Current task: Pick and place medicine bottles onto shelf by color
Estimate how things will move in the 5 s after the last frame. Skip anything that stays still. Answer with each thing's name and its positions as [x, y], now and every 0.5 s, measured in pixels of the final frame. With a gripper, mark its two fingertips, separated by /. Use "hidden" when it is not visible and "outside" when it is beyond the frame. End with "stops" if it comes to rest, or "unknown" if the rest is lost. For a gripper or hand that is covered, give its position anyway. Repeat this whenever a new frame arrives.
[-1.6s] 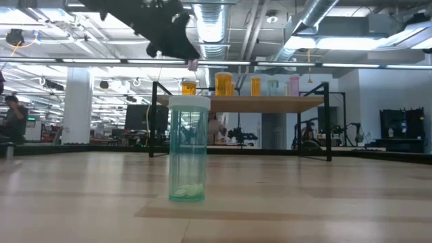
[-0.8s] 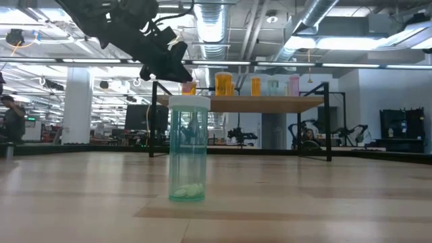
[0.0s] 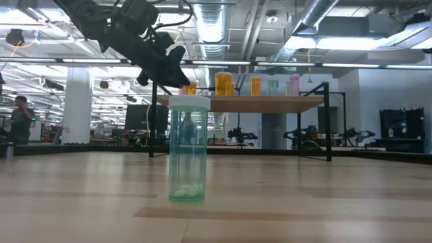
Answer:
teal medicine bottle: [188, 148] [188, 148] [188, 148] [188, 148] [188, 148] [189, 148] [189, 148] [189, 148] [217, 125] [206, 56] [182, 68]
robot's left gripper: [184, 87]/[189, 85] [184, 86]/[190, 84] [180, 75]/[186, 72] [189, 17]/[189, 9] [174, 31]/[152, 14] [185, 103]/[154, 90] [214, 149]/[162, 140] [219, 179]/[194, 183] [230, 161]/[225, 158] [217, 70]/[220, 68] [185, 77]/[190, 75]
robot's right gripper: outside outside outside outside outside/[296, 0] outside outside outside outside outside outside

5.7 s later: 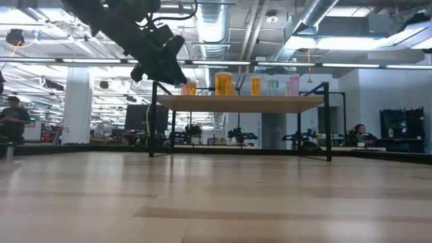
teal medicine bottle: [180, 74] [184, 80] [184, 84] stops
robot's left gripper: [181, 85]/[185, 83] [187, 92]/[192, 91] [185, 94]/[191, 93] [185, 91]/[193, 90] [185, 84]/[196, 82] [190, 77]/[201, 74] [185, 50]/[194, 43] outside outside outside outside
robot's right gripper: outside outside outside outside outside outside outside outside/[315, 11] outside outside outside

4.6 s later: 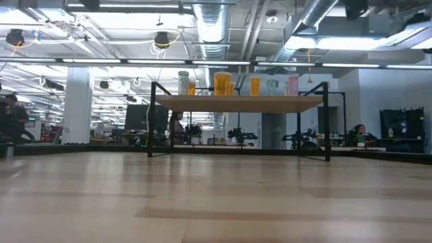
robot's left gripper: outside outside [99, 0]/[98, 0] outside outside outside outside outside [62, 1]/[62, 1] [75, 31]/[74, 30] [84, 39]/[83, 38]
robot's right gripper: outside outside/[351, 0] outside/[354, 15] stops

